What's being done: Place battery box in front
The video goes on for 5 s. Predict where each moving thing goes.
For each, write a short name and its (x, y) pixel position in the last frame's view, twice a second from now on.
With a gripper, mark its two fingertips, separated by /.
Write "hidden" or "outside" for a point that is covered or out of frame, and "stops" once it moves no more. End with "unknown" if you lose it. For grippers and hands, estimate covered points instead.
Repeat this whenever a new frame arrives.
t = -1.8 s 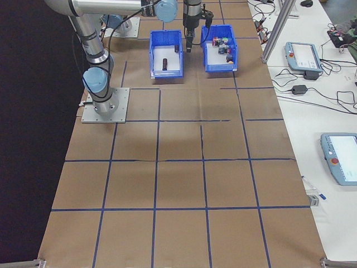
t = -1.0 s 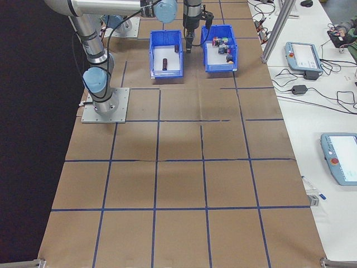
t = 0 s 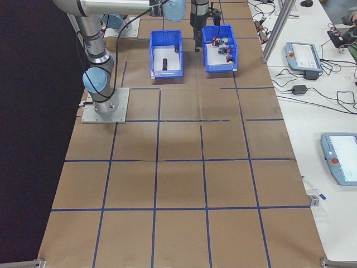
blue bin with black batteries: (166, 54) (166, 54) (166, 54) (166, 54) (166, 54) (166, 54) (166, 54) (166, 53) (166, 51) (172, 44) (178, 36)
blue bin with colored buttons: (220, 49) (220, 49) (220, 49) (220, 49) (220, 49) (220, 49) (220, 49) (220, 48) (220, 48) (228, 52) (235, 56)
right gripper: (197, 51)/(198, 47) (201, 44)/(209, 43) (205, 37)/(219, 39) (206, 30)/(223, 31) (205, 27)/(221, 27) (201, 31)/(217, 31) (198, 36)/(214, 36) (201, 37)/(211, 37) (204, 38)/(208, 38) (211, 41)/(214, 41) (217, 44)/(221, 44)
left gripper: outside outside (165, 27)/(162, 23) (155, 29)/(159, 28) (143, 34)/(156, 36) (143, 40)/(157, 41) (143, 45)/(157, 46) (146, 44)/(155, 44) (149, 43)/(153, 43) (156, 34)/(160, 34) (163, 26)/(167, 26)

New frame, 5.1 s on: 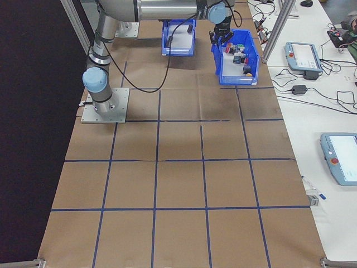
blue bin with black batteries: (179, 35) (196, 35) (213, 36) (220, 41) (224, 47) (223, 51) (222, 53) stops
blue bin with colored buttons: (236, 57) (230, 71) (223, 84) (215, 90) (205, 93) (196, 92) (187, 92) (182, 81) (177, 71) (172, 62) (170, 61)
right gripper: (219, 44)/(223, 44) (212, 57)/(216, 57) (206, 69)/(210, 69) (196, 76)/(200, 76) (185, 81)/(189, 81) (177, 81)/(181, 81) (168, 79)/(172, 79) (163, 70)/(167, 70) (158, 60)/(162, 60) (154, 51)/(158, 51) (152, 50)/(156, 50)
left gripper: (164, 24)/(168, 24) (180, 25)/(184, 25) (196, 26)/(200, 26) (203, 32)/(207, 32) (207, 39)/(211, 39) (204, 41)/(213, 41) (201, 41)/(215, 41) outside outside outside outside

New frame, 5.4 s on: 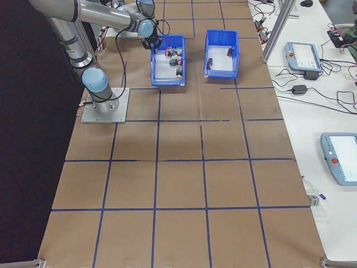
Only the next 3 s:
right gripper: (151, 50)/(155, 50) (156, 48)/(166, 49) (162, 46)/(177, 49) (173, 44)/(184, 52) (182, 46)/(188, 53) (190, 48)/(191, 54) (194, 49)/(193, 54)

